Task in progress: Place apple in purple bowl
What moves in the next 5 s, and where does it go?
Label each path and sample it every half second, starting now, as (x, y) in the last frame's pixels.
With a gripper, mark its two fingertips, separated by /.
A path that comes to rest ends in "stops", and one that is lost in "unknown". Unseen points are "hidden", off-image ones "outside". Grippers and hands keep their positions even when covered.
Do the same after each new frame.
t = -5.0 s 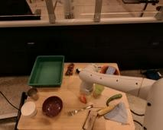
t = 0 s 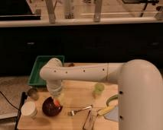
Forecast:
red apple: (57, 102) (56, 102) (56, 102) (56, 102) (55, 102) (55, 101) (55, 101) (54, 101) stops
robot's right gripper: (58, 102)/(57, 102) (55, 104)/(54, 103) (54, 104)/(53, 104) (55, 105)/(52, 102) (55, 104)/(53, 102) (54, 104)/(53, 103) (55, 104)/(52, 102) (56, 105)/(51, 102) (58, 106)/(50, 100) (58, 106)/(50, 100) (59, 106)/(49, 99)

